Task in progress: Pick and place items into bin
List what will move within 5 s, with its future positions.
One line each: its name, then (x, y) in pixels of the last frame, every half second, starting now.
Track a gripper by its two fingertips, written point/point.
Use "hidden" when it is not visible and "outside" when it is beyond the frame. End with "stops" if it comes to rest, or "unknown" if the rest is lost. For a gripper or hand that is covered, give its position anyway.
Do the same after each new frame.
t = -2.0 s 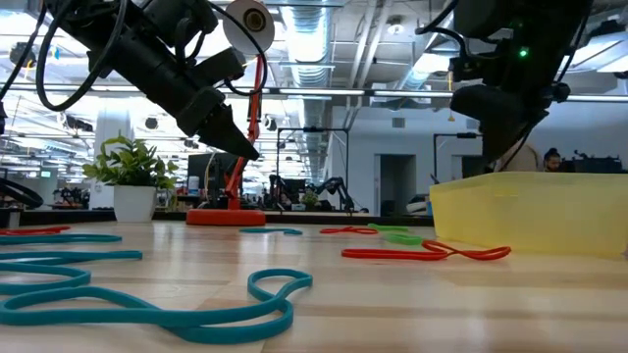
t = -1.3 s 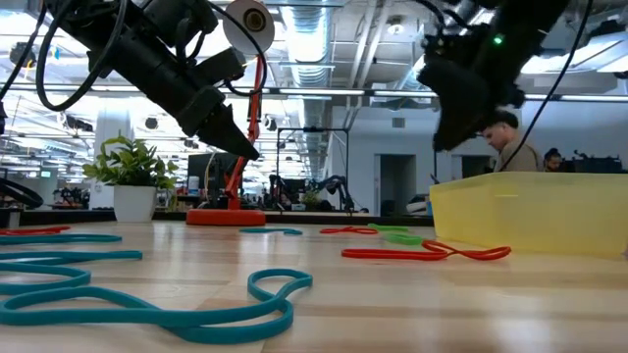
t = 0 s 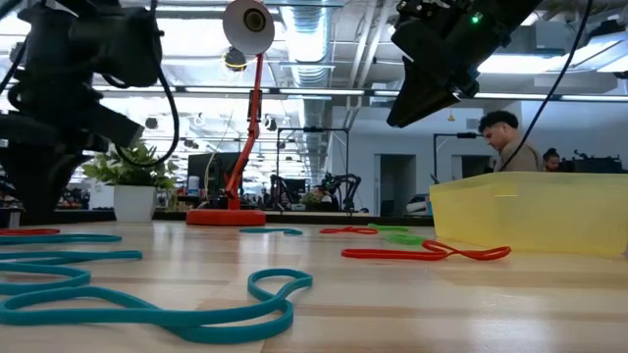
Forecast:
yellow rubber band: hidden hidden hidden hidden hidden hidden (71, 196) (198, 177) (225, 160) (249, 166) (278, 178)
robot's left gripper: (33, 210)/(18, 213) outside outside outside outside outside (183, 116)/(183, 116) (240, 112)/(240, 112) (250, 98)/(250, 98) (251, 94)/(251, 94) (247, 118)/(246, 121)
robot's right gripper: (390, 124)/(397, 125) (391, 125)/(396, 124) (393, 127)/(394, 122) (393, 127)/(394, 122) (393, 127)/(394, 122) (382, 118)/(384, 114) (360, 107)/(366, 106) (303, 117)/(308, 116) (263, 117)/(271, 118) (252, 111)/(259, 113) (260, 128)/(261, 128)

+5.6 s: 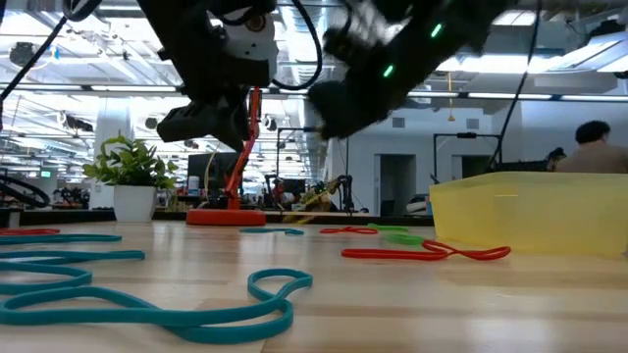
yellow rubber band: (313, 192) (433, 166) (474, 177) (485, 174) (495, 177) hidden hidden hidden hidden hidden hidden
robot's left gripper: (244, 140)/(238, 150) (214, 122)/(209, 128) (210, 140)/(207, 144) (203, 153)/(201, 157) (211, 148)/(209, 151) (211, 148)/(208, 151) (210, 146)/(207, 149) (167, 67)/(165, 64) (162, 63)/(158, 55) (213, 85)/(212, 79) (245, 86)/(244, 83)
robot's right gripper: (323, 134)/(323, 134) (461, 110)/(461, 110) (514, 162)/(514, 162) (505, 172)/(505, 172) (535, 170)/(535, 170) (486, 178)/(490, 177) (468, 161)/(477, 158) (454, 23)/(458, 23) (477, 63)/(473, 68) (434, 64)/(432, 73) (420, 31)/(421, 45)

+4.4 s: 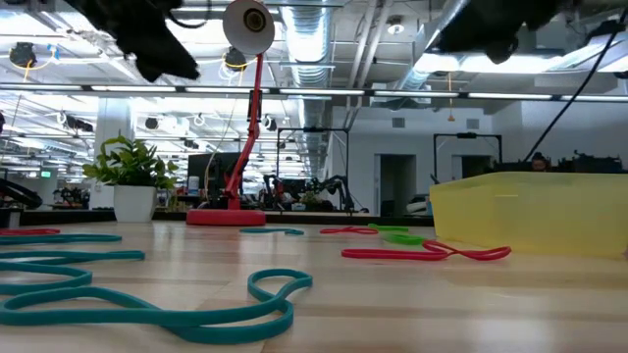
red rubber band: (27, 232) (27, 232) (27, 232) (27, 232) (27, 232) (27, 232) (45, 223) (136, 176) (226, 129) (301, 89) (312, 79)
robot's left gripper: (201, 79)/(199, 72) (247, 82)/(246, 78) (199, 114)/(198, 110) (113, 172)/(114, 170) (66, 187)/(69, 186) (26, 221)/(29, 226) (21, 236)/(21, 237) (148, 164)/(148, 164) (277, 88)/(277, 88) (317, 62)/(317, 62) (329, 47)/(329, 47)
robot's right gripper: (441, 39)/(438, 50) (420, 73)/(422, 84) outside (438, 4)/(439, 11) outside outside/(427, 1) (419, 12)/(423, 14) (419, 12)/(423, 14) (410, 28)/(414, 30) (374, 41)/(378, 44) (347, 47)/(352, 52)

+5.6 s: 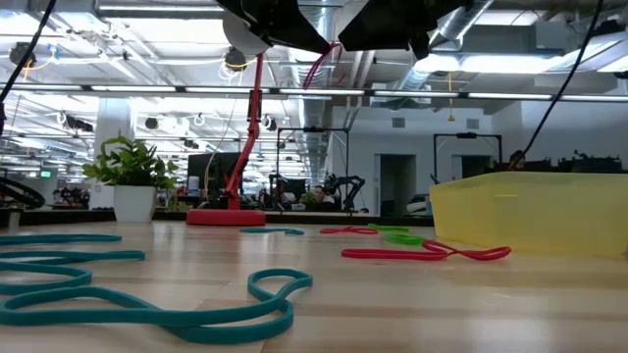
red rubber band: (325, 67) (331, 69) (338, 72) (361, 105) (425, 161) (483, 170) (501, 159) (519, 148) (507, 145) (502, 144) hidden
robot's left gripper: (327, 51)/(327, 51) (335, 38)/(335, 38) (332, 42)/(332, 42) (325, 54)/(325, 53) (312, 82)/(311, 81) (309, 87)/(309, 87) stops
robot's right gripper: (340, 42)/(344, 48) (339, 47)/(343, 52) (339, 47)/(340, 48) (347, 63)/(347, 63) (430, 149)/(430, 149) (444, 98)/(444, 98) (488, 103)/(488, 103) (502, 114)/(503, 115) (492, 111)/(494, 112) (493, 120)/(496, 120) (495, 139)/(499, 139)

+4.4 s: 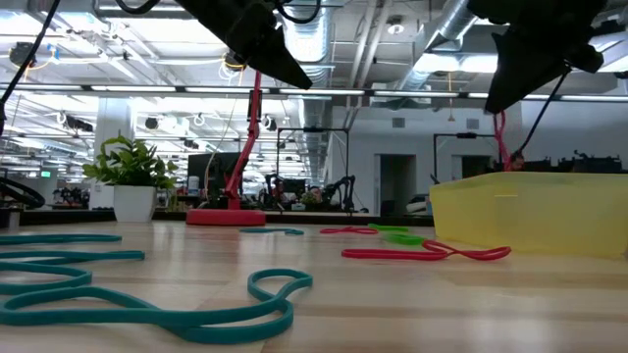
robot's left gripper: (309, 87)/(309, 87) (309, 87)/(309, 87) (309, 87)/(309, 87) (303, 85)/(304, 85) (220, 15)/(221, 14) (184, 29)/(184, 27) (188, 66)/(188, 66) (187, 64)/(187, 63) (179, 43)/(175, 40) (189, 38)/(185, 35) (189, 38)/(185, 36)
robot's right gripper: (489, 111)/(492, 112) (500, 138)/(504, 138) (445, 139)/(447, 139) (382, 132)/(385, 133) (371, 180)/(373, 179) (335, 180)/(340, 180) (339, 209)/(350, 209) (344, 215)/(355, 215) stops

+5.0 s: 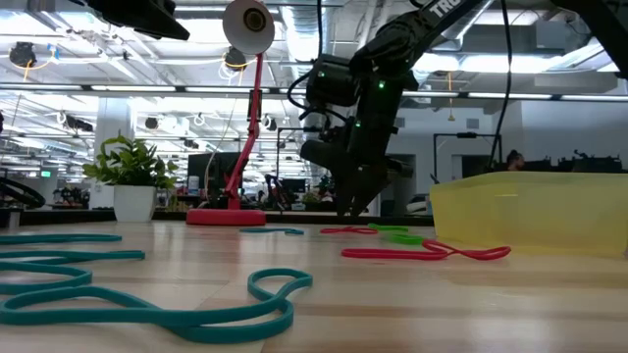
red rubber band: (349, 230) (349, 230) (391, 200) (438, 164) (473, 138) hidden hidden hidden hidden hidden hidden
robot's right gripper: (341, 213)/(353, 214) (340, 221)/(352, 221) (341, 238)/(350, 237) (366, 175)/(366, 175) (476, 94)/(476, 94) (501, 122)/(503, 122) (495, 138)/(503, 135) (393, 77)/(397, 84) (472, 140)/(468, 147) (440, 217)/(442, 220) (456, 250)/(458, 250)

